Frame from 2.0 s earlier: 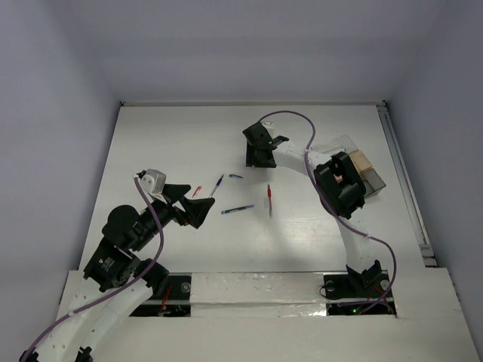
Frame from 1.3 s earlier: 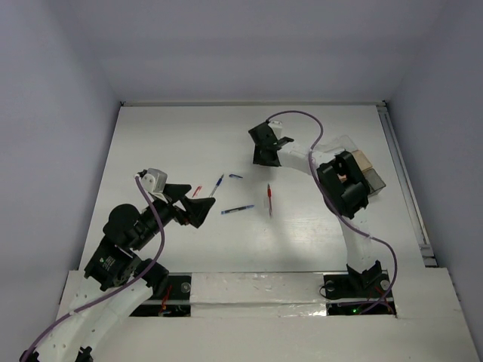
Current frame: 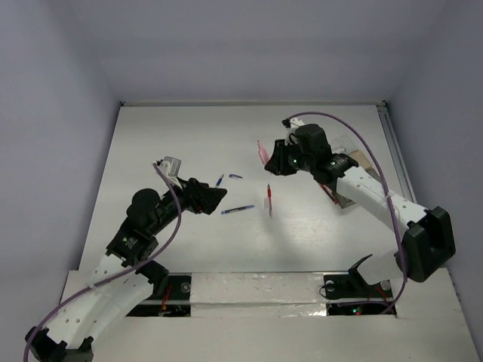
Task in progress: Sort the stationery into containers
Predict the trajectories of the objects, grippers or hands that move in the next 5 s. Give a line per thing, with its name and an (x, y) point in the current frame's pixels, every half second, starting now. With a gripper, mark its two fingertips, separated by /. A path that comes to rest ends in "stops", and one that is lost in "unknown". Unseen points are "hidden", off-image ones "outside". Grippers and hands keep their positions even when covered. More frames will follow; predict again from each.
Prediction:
pink highlighter: (263, 154) (255, 174) (252, 180) (254, 185) (255, 189) (252, 176) (249, 171) (246, 172) (245, 174) (242, 174) (241, 175)
robot's left gripper: (209, 184)/(226, 189) (234, 179)/(243, 179) (242, 174)/(250, 174) (249, 172)/(251, 172) (237, 165)/(253, 171) (233, 187)/(243, 192) (238, 182)/(246, 187) (238, 179)/(245, 183) (239, 179)/(244, 182) (237, 177)/(240, 178) (234, 180)/(237, 182)
robot's right gripper: (264, 167)/(269, 167) (259, 187)/(262, 186) (256, 193)/(259, 191) (256, 198)/(260, 196) (260, 200)/(264, 198) (258, 184)/(262, 183) (253, 186)/(256, 184) (251, 186)/(254, 185) (249, 187)/(253, 186) (248, 188)/(251, 187) (252, 176)/(256, 174)

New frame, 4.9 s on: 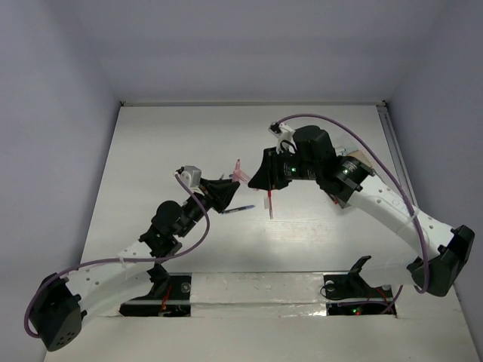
pink highlighter: (240, 174) (242, 179) (242, 181) (240, 183) (239, 186) (240, 186) (243, 183) (246, 181) (274, 165) (340, 155) (343, 167)
robot's left gripper: (235, 179)/(237, 180) (235, 187)/(237, 188) (233, 191)/(235, 193) (233, 193)/(235, 195) (233, 192)/(235, 194) (236, 192)/(238, 193) (239, 188)/(241, 189) (242, 188)/(244, 189) (214, 166)/(227, 173) (184, 179)/(208, 190) (191, 185)/(215, 199)
robot's right gripper: (250, 182)/(254, 180) (252, 160)/(256, 158) (246, 159)/(249, 158) (243, 161)/(246, 160) (240, 173)/(243, 172) (238, 175)/(241, 174) (241, 174)/(244, 172) (240, 172)/(243, 171) (264, 146)/(266, 147) (351, 142)/(354, 145) (353, 156)/(356, 159)

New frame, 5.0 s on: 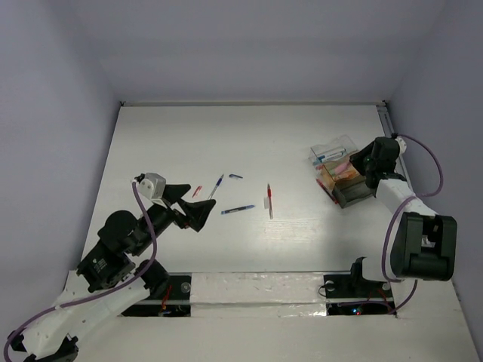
clear pen with blue grip: (214, 189) (214, 189) (214, 189) (214, 189) (214, 189) (215, 189) (218, 189) (220, 189) (220, 171) (221, 173) (219, 177)
robot's left gripper: (191, 185)/(215, 199) (191, 183)/(215, 197) (182, 178)/(208, 186) (169, 175)/(197, 176) (148, 179)/(175, 170) (157, 179)/(183, 172) (163, 179)/(190, 175) (164, 179)/(191, 176) (176, 178)/(201, 178) (210, 183)/(217, 184) (219, 183)/(224, 183)
robot's right gripper: (353, 156)/(356, 159) (346, 147)/(356, 157) (272, 162)/(274, 162) (223, 175)/(232, 170) (214, 189)/(225, 186) (215, 181)/(222, 180) (217, 181)/(220, 181) (218, 182)/(218, 182) (217, 169)/(217, 169) (220, 160)/(220, 160) (216, 164)/(216, 164)

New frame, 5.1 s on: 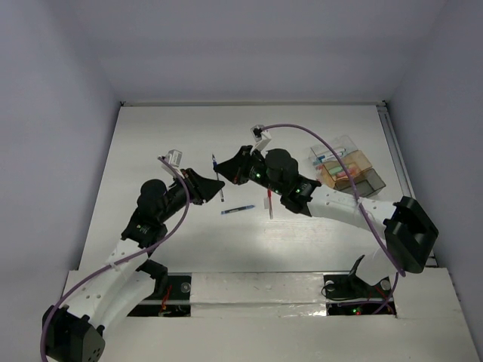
clear pen with blue grip: (218, 177) (213, 178) (204, 173) (201, 171) (200, 171) (201, 171) (209, 175) (214, 178) stops
blue pen cap: hidden hidden (235, 176) (235, 176) (235, 177) (235, 175) (231, 162) (225, 151) (219, 150) stops
robot's left gripper: (220, 181)/(223, 181) (216, 180)/(217, 180) (207, 176)/(208, 177) (202, 176)/(204, 176) (202, 176)/(204, 176) (203, 176)/(204, 176) (210, 180)/(212, 180) (216, 183)/(217, 183) stops
robot's right gripper: (215, 165)/(215, 165) (224, 162)/(231, 159) (242, 175)/(251, 169) (232, 177)/(240, 170) (229, 179)/(233, 175) (234, 177)/(234, 176) (232, 148)/(233, 148) (223, 142)/(224, 143) (219, 143)/(219, 143) stops

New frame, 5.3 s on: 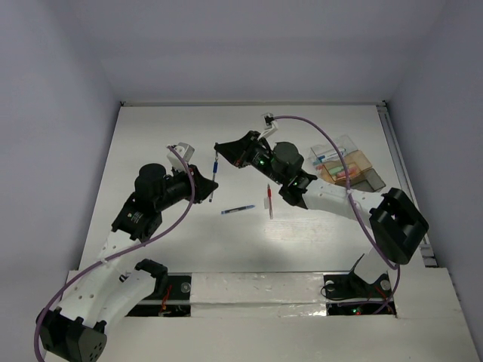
clear pen with blue grip: (214, 177) (214, 177) (214, 177) (214, 177) (214, 181) (215, 186) (213, 175) (209, 152) (214, 155) (223, 181) (245, 179)
blue pen cap: (217, 151) (217, 149) (218, 150) (217, 152) (217, 160) (219, 166) (217, 155) (211, 131) (216, 134) (228, 161) (229, 166)
robot's left gripper: (215, 182)/(217, 183) (215, 182)/(217, 183) (215, 182)/(216, 183) (215, 182)/(216, 182) (214, 183)/(216, 184) (215, 191)/(216, 191) (217, 194)/(219, 194) (212, 160)/(213, 160) (211, 161)/(213, 162) (226, 189)/(226, 190) (219, 188)/(228, 197)
robot's right gripper: (216, 145)/(216, 145) (216, 143)/(217, 143) (217, 144)/(218, 144) (216, 146)/(217, 146) (215, 154)/(216, 154) (218, 164)/(219, 164) (221, 170)/(222, 170) (205, 211)/(205, 211) (220, 211)/(225, 206) (218, 178)/(230, 165) (223, 165)/(224, 164)

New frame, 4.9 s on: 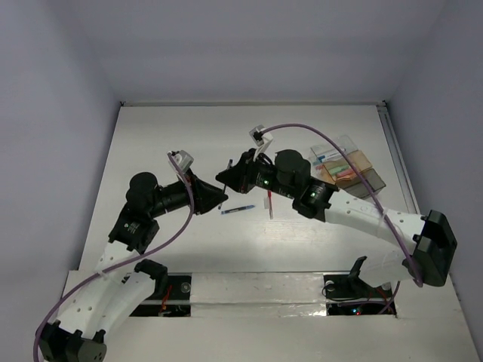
clear pen with blue grip: (225, 185) (326, 156) (359, 175) (358, 185) (355, 191) hidden hidden hidden hidden hidden hidden
blue pen cap: (229, 166) hidden hidden hidden (366, 188) hidden hidden hidden hidden hidden hidden
robot's left gripper: (224, 191)/(227, 195) (207, 187)/(226, 199) (210, 192)/(228, 207) (210, 194)/(228, 209) (209, 193)/(228, 207) (198, 187)/(221, 195) (173, 177)/(199, 179) (175, 178)/(201, 180) (177, 178)/(203, 181) stops
robot's right gripper: (217, 173)/(218, 172) (326, 141)/(327, 142) (373, 164)/(374, 166) (363, 171)/(370, 178) (353, 157)/(367, 169) (274, 165)/(287, 166) (219, 178)/(226, 176) (262, 182)/(268, 181) (270, 186)/(274, 185) stops

